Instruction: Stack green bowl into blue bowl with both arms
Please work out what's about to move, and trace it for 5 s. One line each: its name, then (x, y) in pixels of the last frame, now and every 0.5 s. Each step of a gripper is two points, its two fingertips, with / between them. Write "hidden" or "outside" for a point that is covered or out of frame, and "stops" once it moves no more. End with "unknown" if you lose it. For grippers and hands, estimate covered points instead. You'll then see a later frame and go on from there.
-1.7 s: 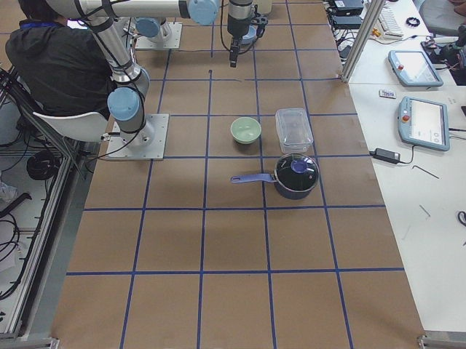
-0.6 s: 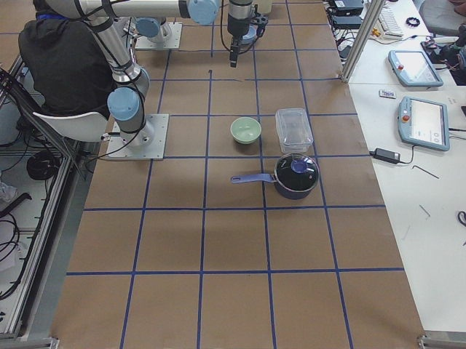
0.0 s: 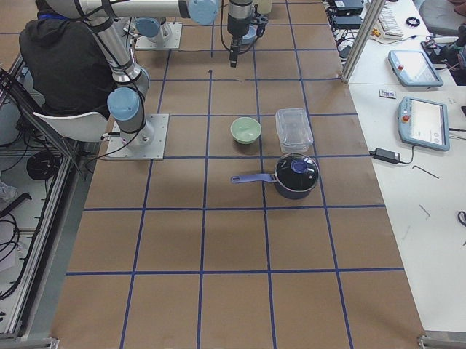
blue bowl: (245, 34) (245, 34) (245, 34) (245, 34) (245, 34) hidden hidden hidden (245, 34) (250, 33) (255, 36)
robot's left gripper: outside outside outside outside outside outside/(245, 1) (241, 15)/(241, 24) (240, 25)/(240, 32) (243, 29)/(243, 30) (251, 25)/(251, 26) (255, 35)/(255, 36)
robot's right gripper: (237, 53)/(234, 67) (237, 53)/(234, 67) (237, 53)/(233, 67) (237, 53)/(234, 67) (237, 53)/(234, 67) (237, 56)/(234, 70) (245, 75)/(243, 88) (251, 100)/(254, 113) (251, 112)/(254, 125) (249, 112)/(252, 126) (244, 117)/(245, 128)

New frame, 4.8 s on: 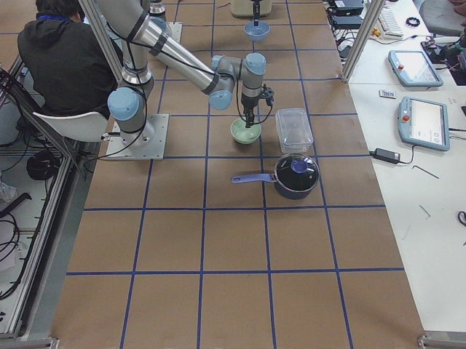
green bowl: (245, 130) (248, 127) (251, 124) (255, 118) (261, 101) (263, 86) (257, 73) (252, 68) (247, 66) (244, 68) (244, 69)
blue bowl: (256, 31) (252, 45) (249, 60) (245, 73) stops
robot's left gripper: (256, 28)/(256, 28) (252, 49)/(253, 49) (246, 60)/(246, 60) (242, 65)/(242, 65) (248, 53)/(251, 58) (256, 14)/(259, 23) outside outside stops
robot's right gripper: (245, 115)/(247, 128) (243, 122)/(243, 126) (245, 121)/(245, 121) (254, 109)/(254, 110) (262, 95)/(262, 96) (264, 76)/(264, 77) (259, 64)/(259, 65) (253, 59)/(253, 60) (248, 59)/(248, 60) (246, 62)/(246, 62) (252, 54)/(249, 60)

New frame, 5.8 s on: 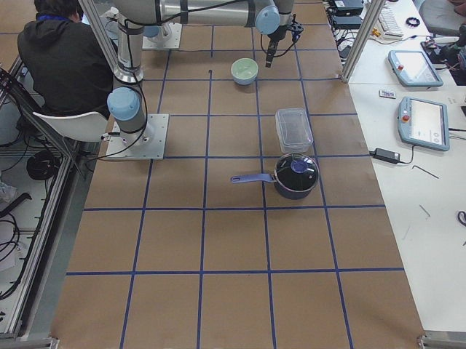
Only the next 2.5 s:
robot's right gripper: (272, 55)/(268, 67) (265, 62)/(261, 75) (253, 56)/(253, 70) (246, 55)/(247, 69) stops

